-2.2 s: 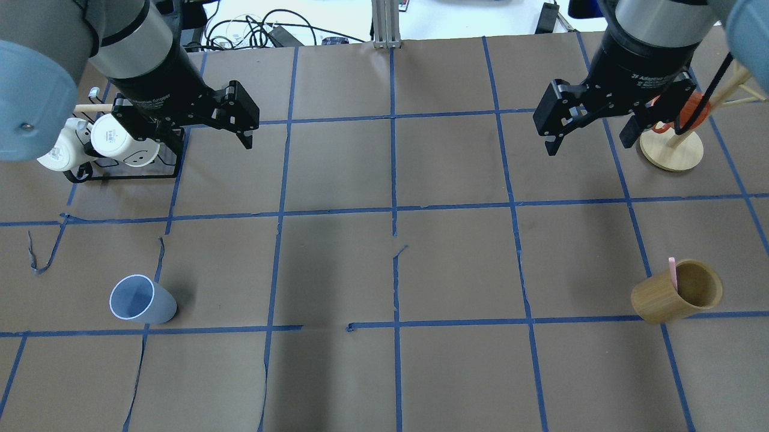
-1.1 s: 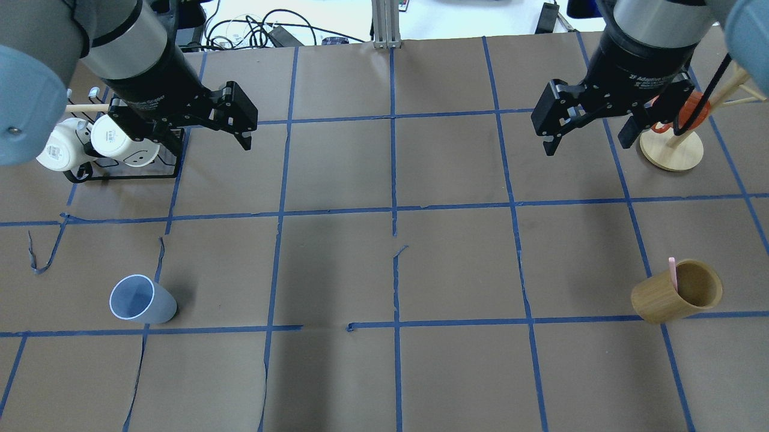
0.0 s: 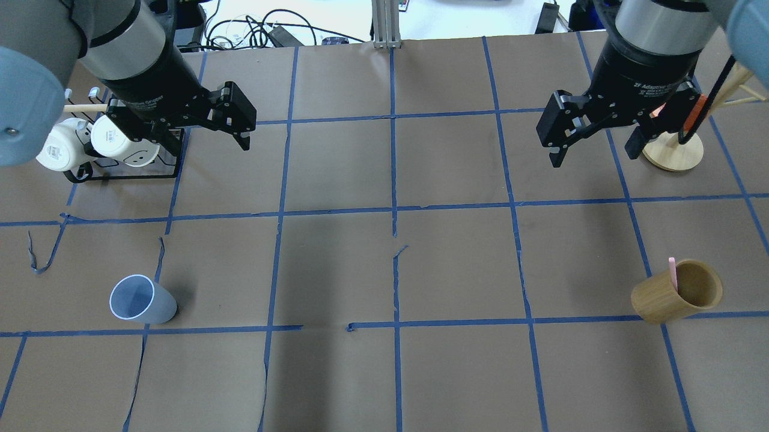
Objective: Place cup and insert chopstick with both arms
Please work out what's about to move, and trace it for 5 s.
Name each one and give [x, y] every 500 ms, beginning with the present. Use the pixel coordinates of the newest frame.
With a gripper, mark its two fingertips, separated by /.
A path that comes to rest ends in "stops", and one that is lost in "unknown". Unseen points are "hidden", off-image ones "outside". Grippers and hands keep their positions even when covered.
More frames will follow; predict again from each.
pink chopstick: [674, 283] [674, 283] [674, 283] [674, 283] [674, 283] [674, 283] [674, 283] [674, 284] [674, 285] [662, 271] [665, 263]
bamboo holder cup: [676, 292] [676, 292] [676, 292] [676, 292] [676, 292] [676, 292] [676, 292] [676, 292] [675, 293] [653, 257] [658, 250]
robot's left gripper: [181, 151]/[245, 144] [181, 151]/[245, 144] [182, 151]/[245, 144] [181, 152]/[245, 146] [183, 168]/[245, 162] [163, 211]/[220, 215] [130, 238]/[180, 246] [134, 270]/[184, 271] [135, 297]/[184, 296] [149, 303]/[179, 303] [158, 301]/[161, 301]
robot's right gripper: [557, 162]/[626, 155] [557, 162]/[627, 156] [567, 163]/[639, 161] [615, 169]/[687, 180] [632, 213]/[700, 229] [651, 256]/[706, 272] [653, 273]/[688, 284] [657, 273]/[684, 282] [659, 273]/[680, 280] [666, 274]/[673, 276] [673, 269]/[680, 271]

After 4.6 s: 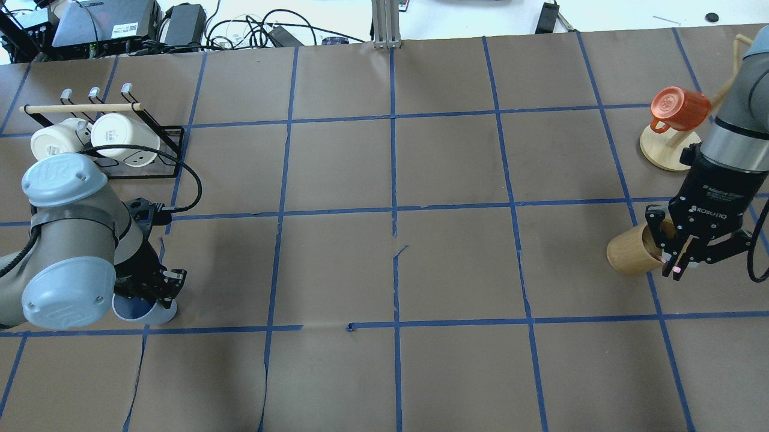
light blue cup: [144, 301] [140, 299] [169, 278] [221, 245] [322, 210] [368, 168] [382, 137] [385, 140] stops
pink chopstick: [658, 266] [668, 262] [681, 256] [697, 248] [687, 215] [653, 188] [616, 161] [583, 132] [550, 104] [514, 87] [478, 69]
bamboo holder cup: [646, 246] [662, 251] [668, 253] stops
robot's left gripper: [157, 304]/[171, 304] [156, 298]/[159, 297] [172, 256]/[175, 255] [271, 217]/[273, 216] [352, 190]/[354, 188] [382, 152]/[384, 151] [394, 118]/[395, 117] [396, 123]/[397, 122] [396, 129]/[401, 125] [382, 124]/[411, 97] [353, 113]/[399, 89]
robot's right gripper: [667, 274]/[673, 276] [678, 266]/[684, 269] [686, 268]/[693, 270] [708, 251]/[716, 253] [696, 219]/[704, 222] [655, 191]/[662, 195] [622, 161]/[627, 166] [590, 126]/[594, 133] [554, 87]/[556, 93] [526, 56]/[527, 62] [484, 28]/[485, 34]

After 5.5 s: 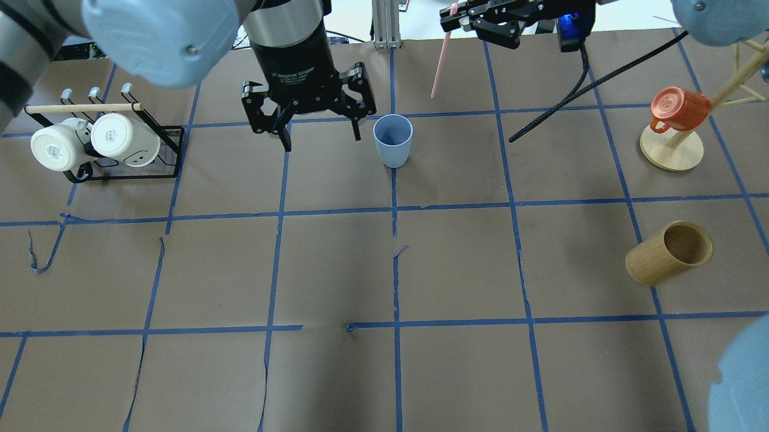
pink chopstick: [443, 52] [423, 55] [414, 66] [406, 75] [403, 89] [410, 109] [415, 121] stops
robot's left gripper: [292, 147]/[354, 135] [241, 183]/[304, 176] [190, 146]/[252, 146] [180, 147]/[243, 148] [178, 148]/[241, 150] stops
robot's right gripper: [442, 20]/[442, 25] [416, 23]/[416, 27] [412, 32]/[411, 35] [407, 37]/[407, 41] [398, 47]/[398, 51] [398, 43]/[398, 57] [415, 25]/[416, 67] [447, 32]/[455, 81] [490, 99]/[530, 140] [550, 144]/[618, 155] [551, 140]/[618, 143]

